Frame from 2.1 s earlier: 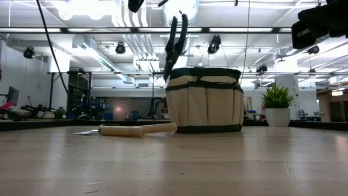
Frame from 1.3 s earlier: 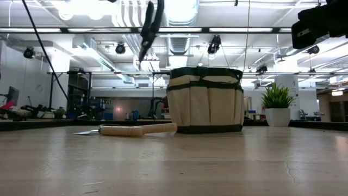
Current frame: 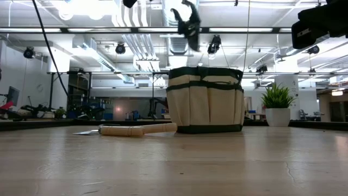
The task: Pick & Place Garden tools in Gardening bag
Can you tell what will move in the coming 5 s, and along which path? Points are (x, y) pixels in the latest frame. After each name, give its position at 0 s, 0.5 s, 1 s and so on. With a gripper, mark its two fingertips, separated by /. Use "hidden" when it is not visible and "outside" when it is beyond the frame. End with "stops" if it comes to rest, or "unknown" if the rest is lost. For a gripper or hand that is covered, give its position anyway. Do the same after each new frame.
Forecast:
dark green pruning shears: (189, 24) (155, 57) (159, 57) (163, 57) (167, 57) (169, 57) (168, 56) (170, 53) (174, 52) (180, 49) (184, 42)
robot's left gripper: outside (151, 5)/(151, 5) (145, 6)/(145, 6) (158, 7)/(158, 7) (161, 7)/(161, 7) (164, 9)/(164, 9) (165, 6)/(165, 6) (167, 5)/(167, 5) (176, 6)/(176, 6) (180, 0)/(180, 0) outside

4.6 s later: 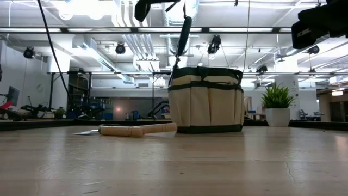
dark green pruning shears: (181, 48) (185, 40) (189, 33) (195, 46) (175, 45) (172, 46) (175, 48) (178, 51) (181, 51) (184, 52) (185, 52)
robot's left gripper: outside outside outside outside outside outside (177, 8)/(177, 8) (178, 5)/(178, 5) (185, 7)/(185, 7) (188, 12)/(188, 12) (189, 8)/(189, 8)

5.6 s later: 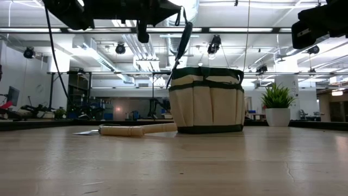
dark green pruning shears: (181, 51) (183, 40) (189, 47) (194, 52) (196, 54) (195, 54) (195, 56) (198, 59) (201, 61) (194, 56) (188, 52)
robot's left gripper: (180, 7)/(180, 7) outside (194, 6)/(194, 6) (203, 12)/(203, 12) (202, 20)/(202, 20) (201, 19)/(201, 19) (201, 23)/(201, 23) (201, 27)/(201, 27) (210, 33)/(210, 33) (201, 16)/(201, 16) (189, 7)/(189, 7)

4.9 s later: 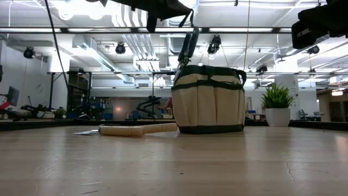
dark green pruning shears: (186, 53) (189, 50) (188, 51) (187, 52) (178, 55) (171, 66) (176, 73) (181, 73) (169, 82) (163, 87) (160, 90)
beige and green gardening bag: (209, 100) (209, 100) (209, 100) (208, 101) (208, 100) (208, 100) (209, 100) (211, 100) (207, 100) (204, 101) (202, 101)
robot's left gripper: (189, 10)/(189, 10) (189, 2)/(189, 2) (187, 13)/(187, 13) (175, 10)/(175, 10) (162, 12)/(162, 12) (151, 15)/(151, 15) (154, 35)/(154, 35) (164, 50)/(164, 50) (153, 53)/(153, 53) (144, 61)/(144, 61) (140, 62)/(140, 62)

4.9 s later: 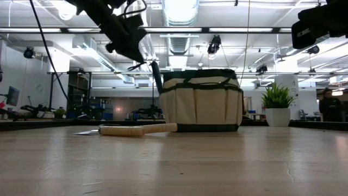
wide trowel with wooden handle: (136, 128) (136, 128) (136, 128) (136, 128) (136, 128) (136, 128) (138, 129) (157, 127) (177, 117) (185, 103) (193, 89)
narrow trowel with wooden handle: (110, 131) (110, 131) (110, 131) (110, 131) (110, 131) (112, 132) (114, 132) (120, 131) (117, 132) stops
robot's left gripper: (142, 61)/(142, 61) (140, 62)/(141, 62) (134, 48)/(137, 45) (110, 80)/(110, 77) (102, 113)/(98, 115) (107, 127)/(103, 130) (121, 123)/(118, 128) (134, 127)/(133, 130) (151, 115)/(151, 115) (151, 111)/(151, 111) (153, 99)/(153, 99)

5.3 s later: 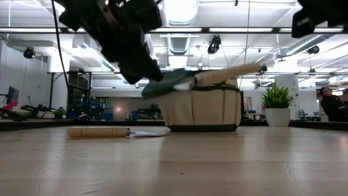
wide trowel with wooden handle: (198, 80) (197, 77) (186, 89) (185, 90) (185, 89) (188, 85) (192, 82) (200, 76) (214, 66) (228, 57) (237, 51)
robot's left gripper: (159, 78)/(159, 78) (161, 70)/(161, 70) (153, 80)/(153, 80) (151, 80)/(151, 80) (150, 79)/(150, 79) (152, 76)/(152, 76) (155, 73)/(155, 73) (163, 67)/(163, 65) (165, 51)/(161, 41) (178, 28)/(174, 19) (169, 22)/(167, 14)
robot's right gripper: (300, 1)/(300, 1) outside (252, 5)/(252, 5) (201, 31)/(199, 39) (174, 63)/(173, 69) (175, 77)/(174, 81) (172, 75)/(172, 78) (174, 78)/(174, 78) (186, 89)/(186, 89) (209, 59)/(209, 59) (218, 28)/(218, 28)

